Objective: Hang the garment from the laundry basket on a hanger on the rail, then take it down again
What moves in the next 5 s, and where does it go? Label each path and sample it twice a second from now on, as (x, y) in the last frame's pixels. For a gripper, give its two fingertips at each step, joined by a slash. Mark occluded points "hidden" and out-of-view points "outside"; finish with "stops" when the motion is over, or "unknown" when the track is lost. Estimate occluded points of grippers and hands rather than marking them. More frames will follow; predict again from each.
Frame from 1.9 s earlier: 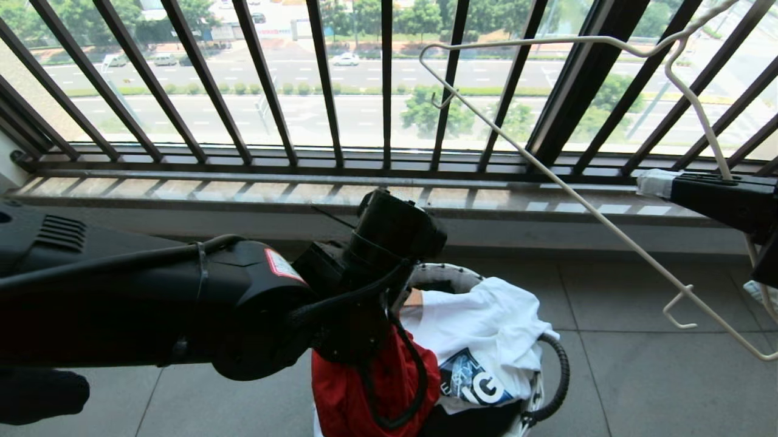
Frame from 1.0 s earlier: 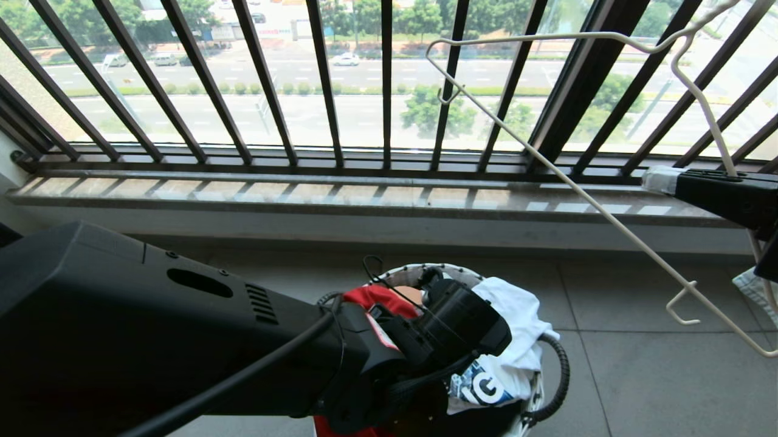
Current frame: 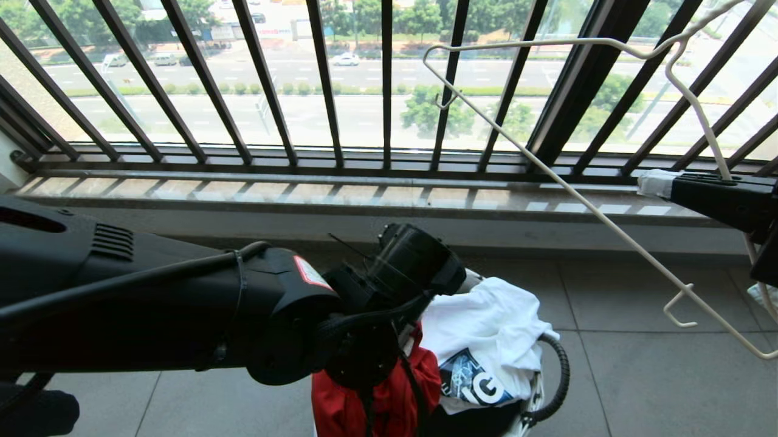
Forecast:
robot's left gripper: (355, 285)/(399, 317) (364, 290)/(366, 292) (381, 318)/(383, 320) (390, 338)/(391, 339) (401, 368)/(402, 370) (398, 392)/(400, 394) (389, 353)/(391, 355) (381, 318)/(407, 346) (367, 317)/(402, 360) (364, 290)/(405, 330) (356, 271)/(402, 309)

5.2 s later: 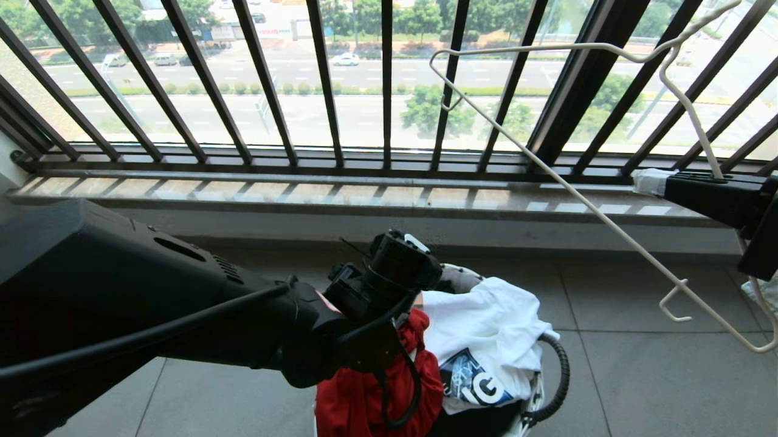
robot's left gripper: (352, 265)/(399, 302) (347, 261)/(396, 299) (351, 269)/(398, 310) (356, 280)/(402, 324) (366, 288)/(411, 332) (366, 288)/(409, 331) (371, 291)/(414, 333) (379, 299)/(403, 323) (389, 304)/(390, 306) (382, 281)/(384, 282) (352, 286)/(354, 287)

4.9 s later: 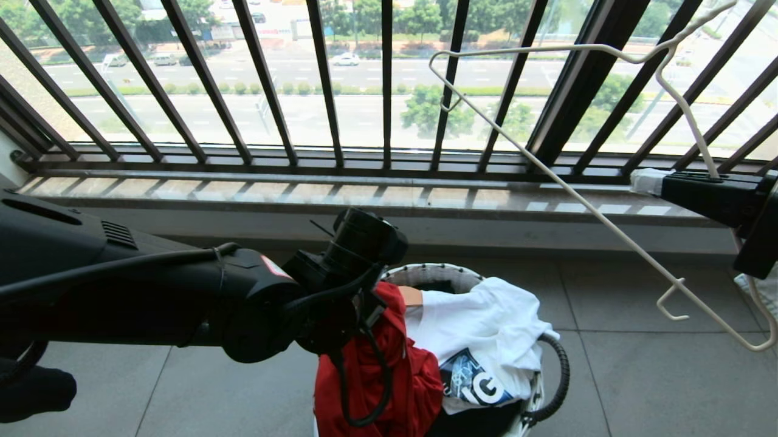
robot's left gripper: (355, 282)/(357, 283) (358, 316)/(360, 317) (346, 316)/(364, 338) (349, 300)/(384, 340) (351, 297)/(391, 341) (348, 290)/(390, 334) (351, 279)/(395, 324) (348, 287)/(390, 330) (361, 283)/(402, 324) (364, 289)/(399, 325) (377, 304)/(381, 307)

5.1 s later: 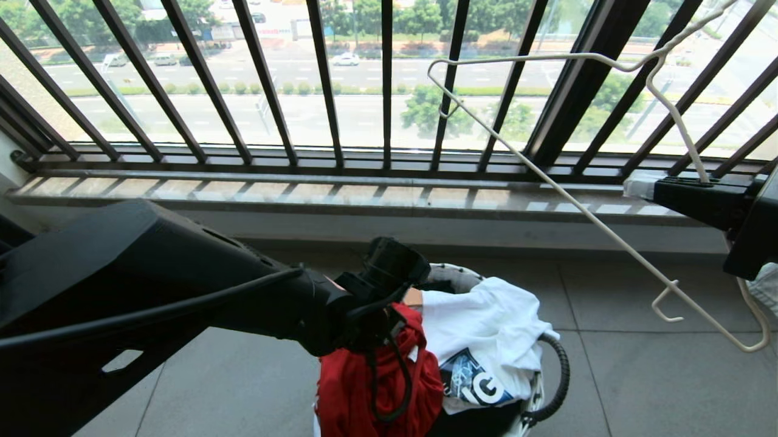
red T-shirt: (378, 373) (375, 364) (373, 358) (374, 357) (376, 359) (376, 360) (376, 361) (375, 364) (371, 353) (352, 333) (346, 331)
white wire hanger: (620, 159) (630, 151) (627, 153) (624, 155) (622, 157) (621, 157) (620, 158) (619, 160) (618, 200) (616, 254) (581, 292)
robot's left gripper: (378, 301)/(380, 303) (362, 273)/(364, 275) (357, 256)/(360, 258) (357, 257)/(360, 258) (357, 254)/(359, 255) (357, 255)/(360, 256) (357, 255)/(360, 256) (356, 256)/(359, 257) (343, 240)/(346, 242) (324, 190)/(327, 190) (319, 188)/(322, 188)
robot's right gripper: (629, 189)/(631, 187) (641, 182)/(643, 180) (634, 184)/(637, 183) (633, 185)/(635, 184) (628, 189)/(630, 187) (627, 189)/(629, 188) (627, 189)/(629, 188) (627, 190)/(629, 188) (627, 225)/(629, 224) (637, 285)/(638, 282) (615, 334)/(615, 330)

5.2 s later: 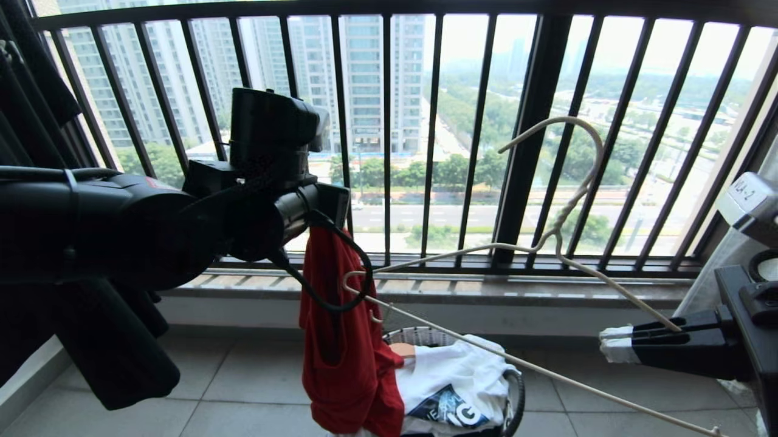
red T-shirt: (346, 333) (347, 335) (347, 334) (345, 329) (347, 331) (353, 339) (356, 332) (359, 326) (371, 320) (378, 314) (377, 309)
white wire hanger: (563, 302) (524, 290) (504, 279) (512, 270) (516, 265) (516, 265) (526, 264) (535, 263) (540, 262) (546, 247) (539, 247)
robot's left gripper: (321, 188)/(324, 189) (324, 192)/(327, 193) (325, 190)/(328, 191) (320, 187)/(324, 188) (314, 183)/(317, 184) (339, 203)/(342, 204) (346, 183)/(349, 184) (354, 187)/(357, 188) (381, 179)/(384, 181) (382, 173)/(386, 174) (367, 157)/(370, 158)
robot's right gripper: (604, 348)/(605, 343) (546, 327)/(547, 324) (510, 307)/(512, 306) (520, 288)/(522, 287) (524, 286)/(525, 284) (525, 290)/(526, 289) (535, 311)/(537, 309) (545, 295)/(546, 293) (545, 299)/(546, 297) (557, 271)/(558, 270) (556, 271)/(557, 270)

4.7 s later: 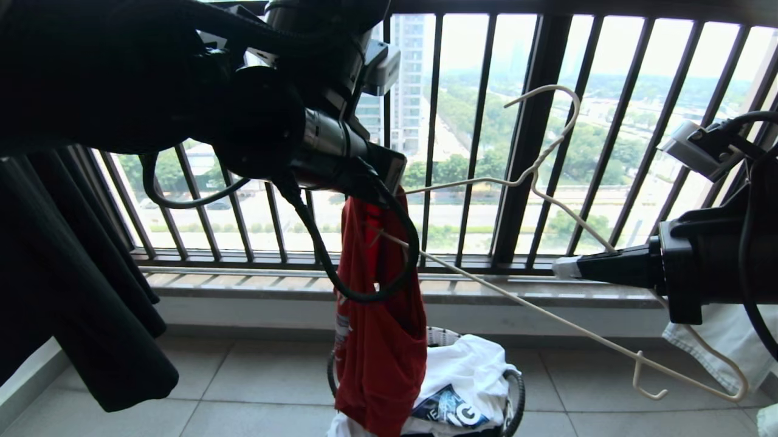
red T-shirt: (381, 312) (375, 307) (379, 303) (371, 297) (370, 298) (378, 301) (383, 302) stops
white wire hanger: (548, 242) (535, 250) (530, 253) (531, 253) (532, 253) (543, 241) (560, 227) (555, 233) (541, 246) (535, 247) (531, 244)
robot's left gripper: (373, 169)/(376, 170) (373, 156)/(376, 157) (373, 148)/(377, 149) (344, 133)/(347, 134) (360, 134)/(364, 135) (368, 141)/(372, 142) (367, 145)/(371, 146) (380, 142)/(383, 143) (380, 138)/(384, 139) (407, 145)/(411, 147) (414, 148)/(418, 149)
robot's right gripper: (559, 269)/(560, 268) (550, 275)/(551, 273) (543, 276)/(544, 274) (551, 276)/(553, 274) (548, 276)/(549, 274) (551, 268)/(552, 266) (576, 246)/(578, 245) (560, 269)/(561, 268) (553, 279)/(554, 277) (545, 284)/(546, 282) (546, 266)/(547, 265)

